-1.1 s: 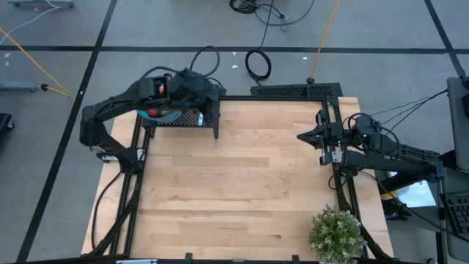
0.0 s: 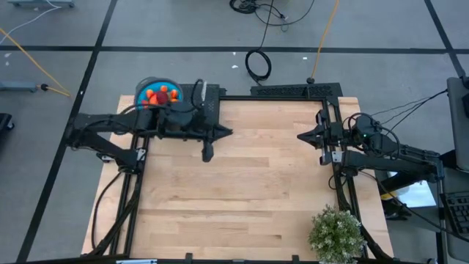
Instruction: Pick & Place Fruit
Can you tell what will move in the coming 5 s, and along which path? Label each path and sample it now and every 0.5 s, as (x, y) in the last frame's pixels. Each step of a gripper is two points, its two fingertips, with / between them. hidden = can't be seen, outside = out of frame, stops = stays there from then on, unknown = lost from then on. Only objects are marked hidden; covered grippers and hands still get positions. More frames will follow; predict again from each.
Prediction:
robot's left gripper: (232, 132)/(232, 132) (214, 134)/(214, 134) (188, 135)/(188, 136) (180, 141)/(180, 141) (173, 143)/(173, 144) (175, 148)/(175, 149) stops
robot's right gripper: (297, 136)/(297, 136) (296, 137)/(296, 137) (296, 137)/(296, 137) (293, 139)/(293, 139) (296, 148)/(296, 148) (295, 148)/(295, 148) (295, 157)/(295, 157) stops

